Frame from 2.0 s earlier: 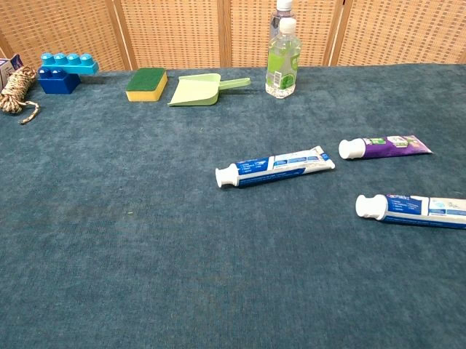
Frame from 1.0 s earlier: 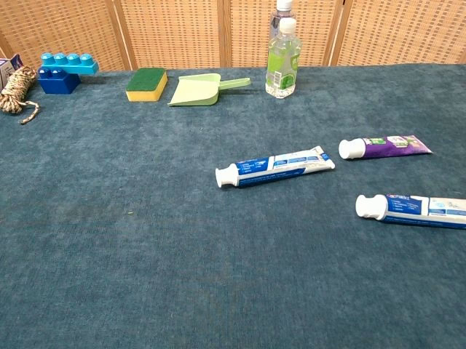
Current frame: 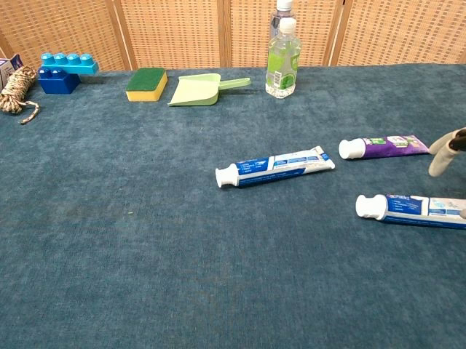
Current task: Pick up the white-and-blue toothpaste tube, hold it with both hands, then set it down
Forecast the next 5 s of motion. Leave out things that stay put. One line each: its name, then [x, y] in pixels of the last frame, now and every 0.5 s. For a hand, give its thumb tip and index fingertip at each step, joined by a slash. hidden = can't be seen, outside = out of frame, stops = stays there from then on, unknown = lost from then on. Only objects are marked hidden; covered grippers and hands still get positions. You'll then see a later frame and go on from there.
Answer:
white-and-blue toothpaste tube: [422, 212] [422, 212] [422, 212] [424, 213] [425, 211] [411, 197] [405, 182] [393, 161] [355, 167] [312, 172] [284, 177]
left robot hand: outside outside outside outside outside outside outside outside [84, 105]/[127, 71] [137, 115]/[178, 87] [165, 133]/[207, 104]
right robot hand: [461, 214]/[434, 173] [451, 217]/[446, 187] [449, 222]/[446, 193] [453, 226]/[447, 198] [453, 222]/[441, 198] [440, 213]/[441, 193] [431, 200]/[431, 179] [415, 181]/[408, 151] [379, 185]/[374, 151] [335, 193]/[336, 159] [308, 198]/[310, 163]

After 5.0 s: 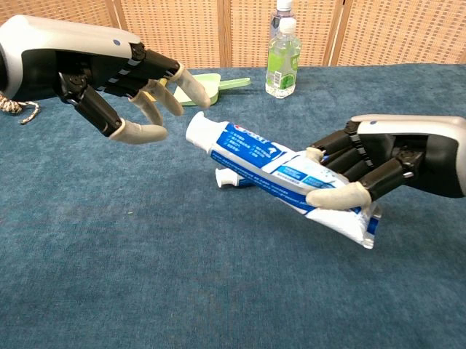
white-and-blue toothpaste tube: [284, 177] [274, 178] [269, 179] [268, 180] [271, 180] [271, 178] [271, 176] [274, 174] [281, 164] [288, 151] [320, 148]
left robot hand: [165, 133]/[207, 104] [177, 141]/[217, 115] [182, 145]/[217, 125] [178, 144]/[211, 127] [178, 142]/[208, 127] [177, 142]/[205, 127] [175, 143]/[202, 129] [173, 140]/[199, 132] [168, 142]/[181, 136] [165, 145]/[181, 140] [124, 98]/[153, 87]
right robot hand: [308, 198]/[310, 163] [297, 200]/[300, 164] [292, 201]/[296, 165] [291, 201]/[295, 167] [294, 202]/[298, 167] [296, 199]/[299, 166] [296, 196]/[300, 164] [301, 193]/[305, 163] [307, 179]/[313, 153] [311, 164]/[320, 142] [341, 161]/[349, 138]

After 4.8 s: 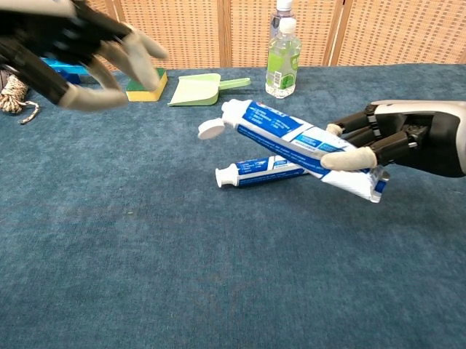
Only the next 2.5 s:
white-and-blue toothpaste tube: [301, 148] [349, 149] [379, 170] [390, 184] [382, 189] [384, 193]
right robot hand: [323, 161]/[331, 138] [369, 161]/[376, 137] [399, 179]/[402, 157] [420, 183]/[413, 159] [441, 153]/[424, 122] [465, 121]/[451, 89]

